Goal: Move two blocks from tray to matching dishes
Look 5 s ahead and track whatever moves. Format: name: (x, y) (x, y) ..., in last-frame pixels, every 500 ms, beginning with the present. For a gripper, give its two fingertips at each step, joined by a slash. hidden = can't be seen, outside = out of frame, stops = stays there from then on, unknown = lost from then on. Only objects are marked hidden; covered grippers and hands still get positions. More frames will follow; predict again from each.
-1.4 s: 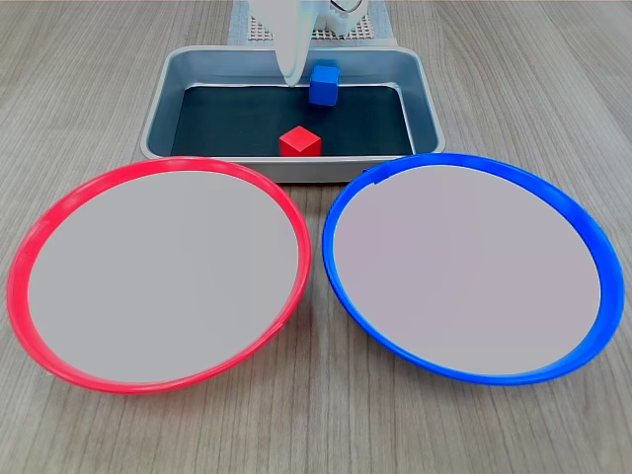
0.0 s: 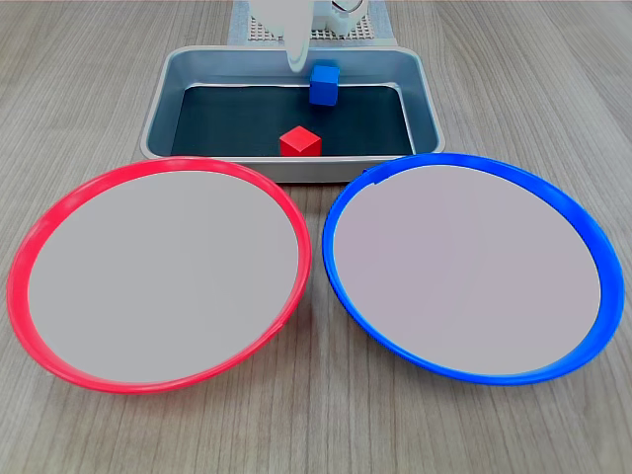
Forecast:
blue block: (324, 85) (324, 85) (321, 84) (374, 163) (441, 262) (454, 281) stops
red block: (300, 147) (300, 147) (300, 147) (300, 147) (300, 147) (300, 147) (275, 171) (233, 210) (195, 247) (172, 272) (149, 296)
white robot gripper: (295, 69)/(297, 71) (295, 63)/(339, 67) (302, 81)/(339, 86) (348, 121)/(394, 128) (404, 166)/(466, 176) (323, 139)/(378, 152) (258, 147)/(294, 167) (227, 192)/(240, 220) (210, 213)/(204, 244) (249, 142)/(244, 152) (288, 71)/(284, 60)

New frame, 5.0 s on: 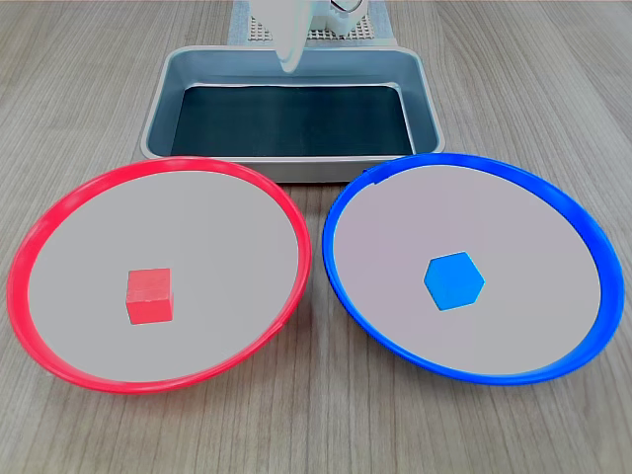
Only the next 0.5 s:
white robot gripper: (288, 71)/(284, 60) (293, 80)/(294, 77)

